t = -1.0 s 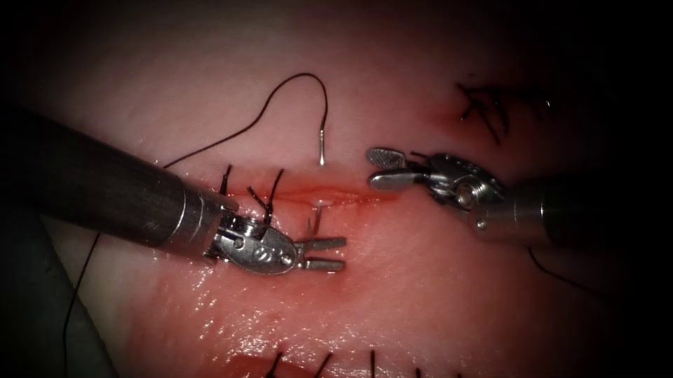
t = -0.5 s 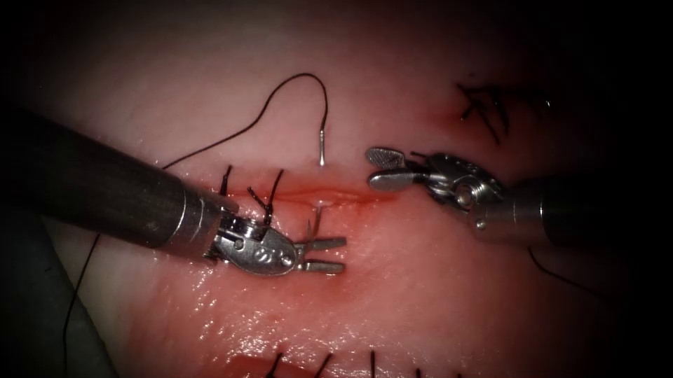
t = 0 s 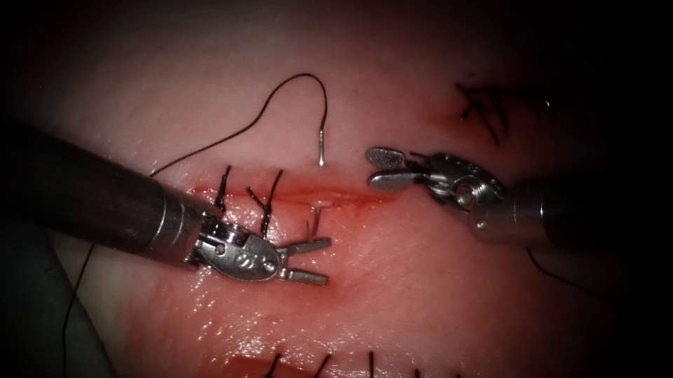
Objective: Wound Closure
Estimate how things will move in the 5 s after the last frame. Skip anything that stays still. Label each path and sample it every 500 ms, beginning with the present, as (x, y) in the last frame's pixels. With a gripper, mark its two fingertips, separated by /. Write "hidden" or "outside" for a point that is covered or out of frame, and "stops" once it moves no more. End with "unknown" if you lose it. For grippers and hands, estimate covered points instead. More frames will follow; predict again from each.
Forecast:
curved suture needle: (319, 183) (319, 183) (319, 183) (319, 183) (319, 183) (319, 186) (319, 196) (321, 212) (325, 232) (332, 231) (327, 136)
black suture thread: (196, 158) (196, 158) (196, 158) (196, 158) (196, 158) (196, 160) (196, 166) (194, 175) (191, 187) (191, 201) (197, 192)
left gripper: (330, 243)/(327, 280) (307, 248)/(301, 299) (301, 227)/(296, 289) (315, 209)/(313, 269) (331, 208)/(329, 250) (338, 215)/(337, 240) (340, 221)/(340, 240) (343, 240)/(343, 257) (347, 268)/(347, 286) (355, 267)/(354, 288) (355, 166)/(354, 189)

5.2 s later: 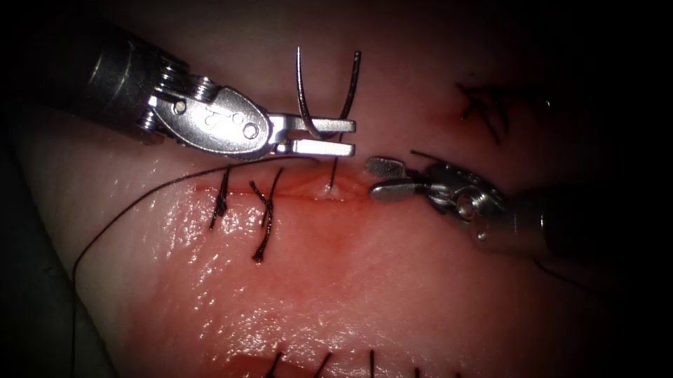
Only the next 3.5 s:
curved suture needle: (325, 99) hidden hidden hidden (306, 121) (313, 134) (321, 146) (326, 153)
black suture thread: (200, 189) (231, 167) (251, 161) (262, 166) (272, 170) (273, 172) stops
left gripper: (354, 126)/(353, 150) (349, 41)/(349, 65) (342, 42)/(342, 65) (334, 99)/(334, 122) (329, 149)/(329, 170) (333, 167)/(333, 188) (338, 186)/(337, 206) (341, 197)/(340, 216)
right gripper: (366, 165)/(370, 191) (366, 165)/(370, 192) (367, 166)/(371, 193) (369, 168)/(373, 196) (373, 167)/(376, 195) (381, 157)/(384, 185) (389, 148)/(392, 174) (394, 142)/(396, 168)

